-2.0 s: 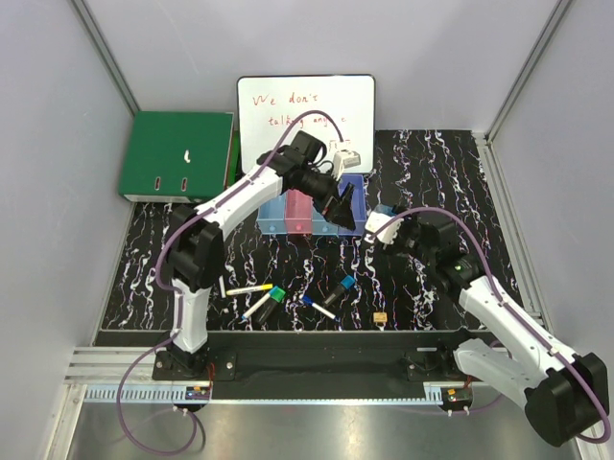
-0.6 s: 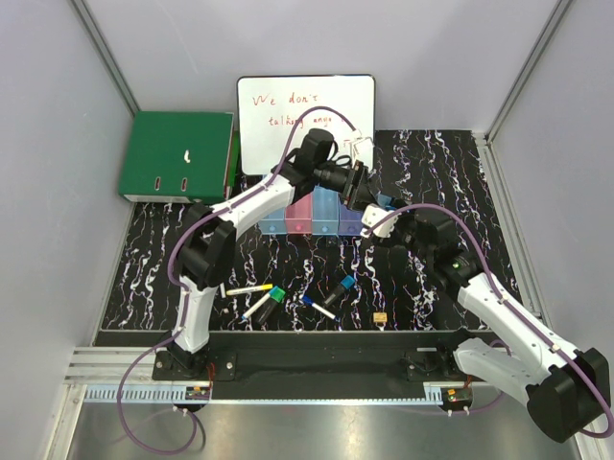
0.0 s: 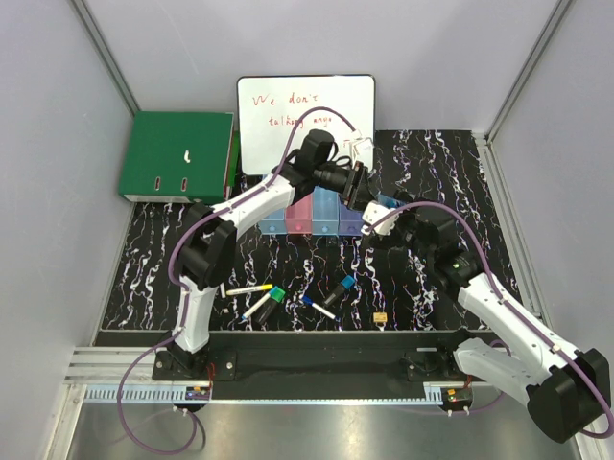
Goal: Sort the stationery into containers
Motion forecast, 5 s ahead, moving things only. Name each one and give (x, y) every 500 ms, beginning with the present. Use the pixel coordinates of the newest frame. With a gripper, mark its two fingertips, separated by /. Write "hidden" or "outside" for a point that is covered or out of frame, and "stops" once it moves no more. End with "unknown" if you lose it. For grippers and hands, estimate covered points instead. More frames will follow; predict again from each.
round blue jar with patterned lid: (386, 203) (340, 191) (317, 174) hidden hidden hidden (299, 193) hidden (299, 192) stops
robot's left gripper: (378, 207)/(383, 213) (332, 191)/(343, 197) (299, 166)/(314, 180) (288, 172)/(299, 189) (291, 182)/(301, 199) (292, 183)/(301, 200) (290, 174)/(303, 196) (290, 170)/(302, 196) (331, 251)/(331, 279) (361, 280)/(358, 308) (372, 295)/(369, 321)
robot's right gripper: (385, 226)/(402, 194) (388, 220)/(409, 189) (390, 222)/(412, 192) (391, 223)/(412, 192) (391, 223)/(412, 192) (391, 223)/(412, 192) (391, 222)/(413, 192) (395, 223)/(416, 193) (430, 200)/(462, 176) (473, 177)/(517, 165) (478, 171)/(524, 160)

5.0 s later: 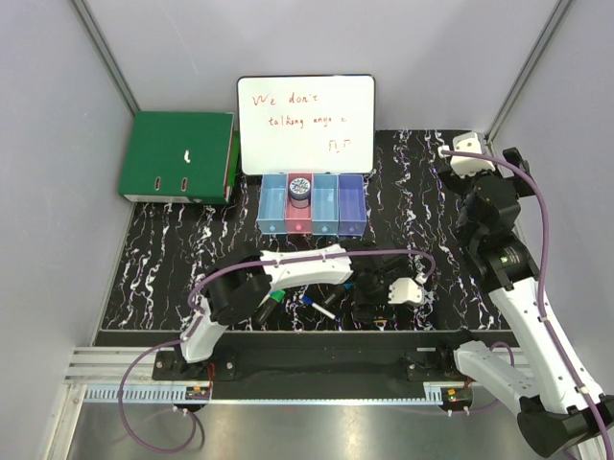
small yellow eraser: (380, 317) hidden hidden (383, 313) (383, 313) (374, 272) hidden hidden hidden hidden (297, 214)
robot's left gripper: (372, 295)/(369, 322) (376, 298)/(375, 323) (379, 303)/(377, 325) (379, 310)/(379, 314) (379, 309)/(379, 312) (370, 273)/(370, 276) (311, 207)/(313, 210) (298, 202)/(300, 205) (294, 202)/(301, 212) (292, 190)/(304, 206) (255, 220)/(263, 236)

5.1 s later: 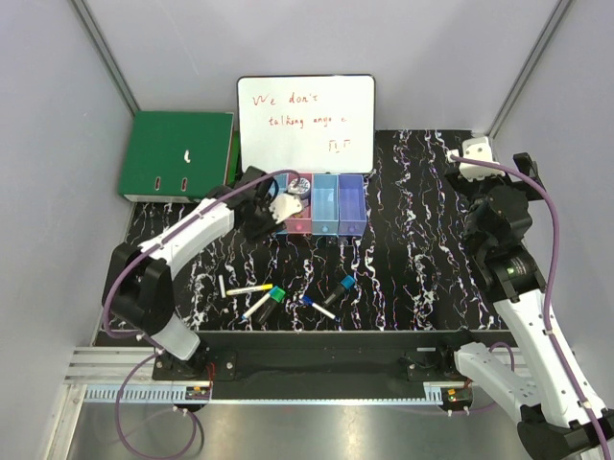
white marker with yellow cap: (249, 289) (249, 289) (249, 289) (249, 289) (249, 285) (251, 279) (261, 234) (271, 205) (276, 193) (274, 203) (274, 204)
robot's left gripper: (253, 224)/(260, 240) (250, 256)/(252, 272) (247, 279)/(249, 294) (250, 283)/(253, 298) (255, 283)/(256, 285) (255, 281)/(255, 281) (265, 233)/(266, 233) (281, 196)/(282, 197) (275, 188)/(276, 188) (272, 194)/(277, 195) (271, 190)/(280, 191)

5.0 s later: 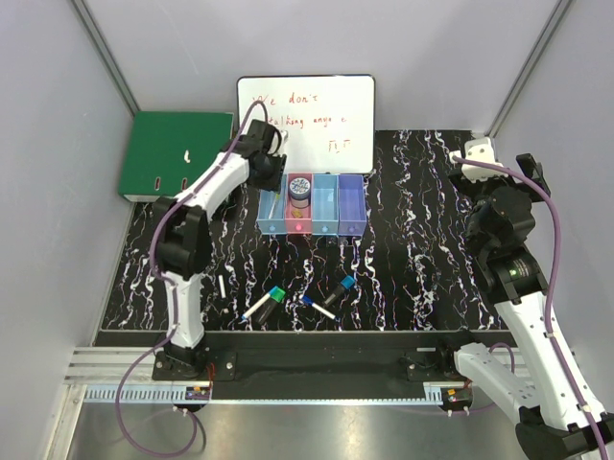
white marker with light blue cap: (259, 304) (259, 304) (259, 304) (259, 304) (259, 304) (257, 297) (270, 249) (278, 203) (278, 192) (272, 200) hidden
robot's left gripper: (271, 189)/(279, 191) (241, 245)/(250, 253) (237, 280)/(246, 294) (245, 293)/(252, 311) (253, 293)/(260, 309) (257, 295)/(257, 295) (271, 259)/(271, 260) (278, 194)/(279, 194) (279, 191)/(280, 191) (269, 199)/(276, 200) (268, 187)/(277, 189)
robot's right gripper: (489, 172)/(536, 162) (490, 168)/(538, 159) (492, 166)/(542, 157) (492, 167)/(542, 158) (498, 163)/(549, 154) (498, 159)/(551, 151) (499, 158)/(552, 149) (499, 159)/(551, 150) (498, 165)/(549, 156) stops

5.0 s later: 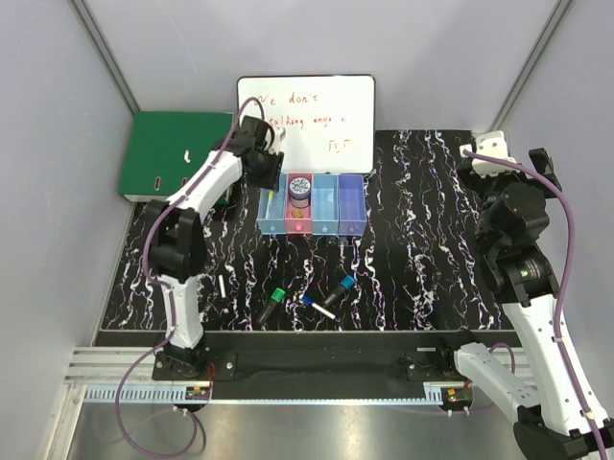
white marker with black cap: (223, 289) (223, 289) (223, 289) hidden hidden hidden hidden hidden (266, 280) hidden hidden
robot's left gripper: (268, 187)/(277, 189) (221, 246)/(233, 250) (211, 257)/(220, 265) (217, 277)/(220, 290) (209, 295)/(209, 308) (224, 283)/(225, 297) (255, 267)/(256, 281) (260, 254)/(263, 266) (250, 262)/(256, 272) (248, 281)/(255, 291) (254, 287)/(262, 296)

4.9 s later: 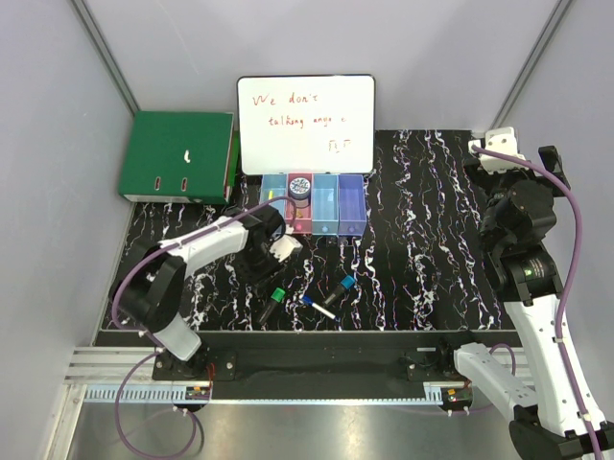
white marker with black cap: hidden hidden (279, 257) hidden (331, 199) (328, 197) (326, 196) (326, 201) (327, 207) stops
robot's left gripper: (253, 286)/(261, 295) (255, 289)/(256, 290) (258, 282)/(259, 283) (279, 239)/(280, 239) (323, 212)/(324, 212) (324, 201)/(325, 202) (319, 200)/(319, 201) (320, 207)/(322, 208) (321, 208)/(325, 211) (311, 195)/(321, 210) (308, 247)/(300, 273)
robot's right gripper: (504, 163)/(555, 155) (503, 162)/(554, 155) (503, 162)/(555, 155) (504, 162)/(556, 155) (504, 162)/(557, 155) (502, 166)/(553, 159) (499, 170)/(549, 163) stops

